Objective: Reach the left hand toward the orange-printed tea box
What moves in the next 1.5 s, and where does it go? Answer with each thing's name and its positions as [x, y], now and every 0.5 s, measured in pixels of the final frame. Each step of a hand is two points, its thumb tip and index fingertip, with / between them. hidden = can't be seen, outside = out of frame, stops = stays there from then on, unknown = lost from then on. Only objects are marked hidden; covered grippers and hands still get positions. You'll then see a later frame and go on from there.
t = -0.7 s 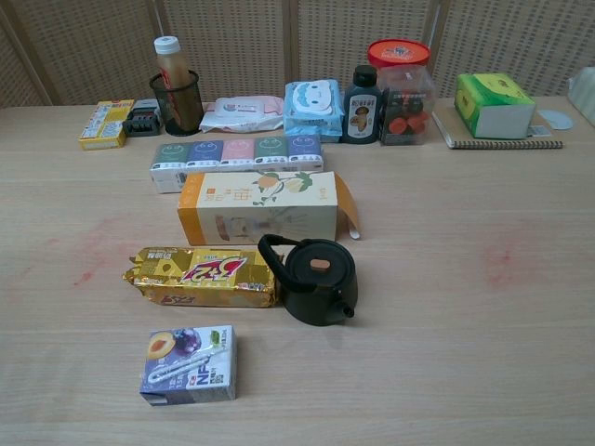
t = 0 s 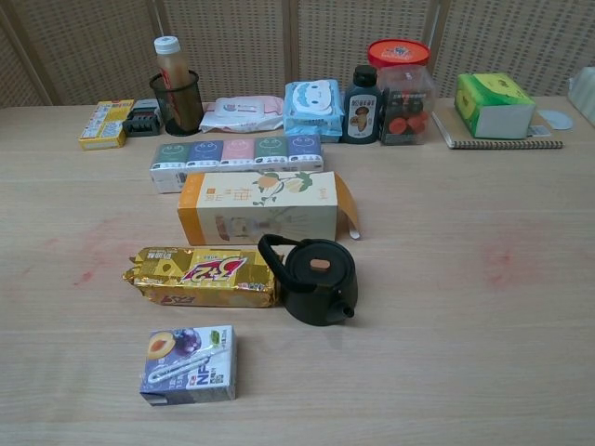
five-fingered robot hand: outside outside [84, 78]/[28, 117] [179, 133]/[132, 179]

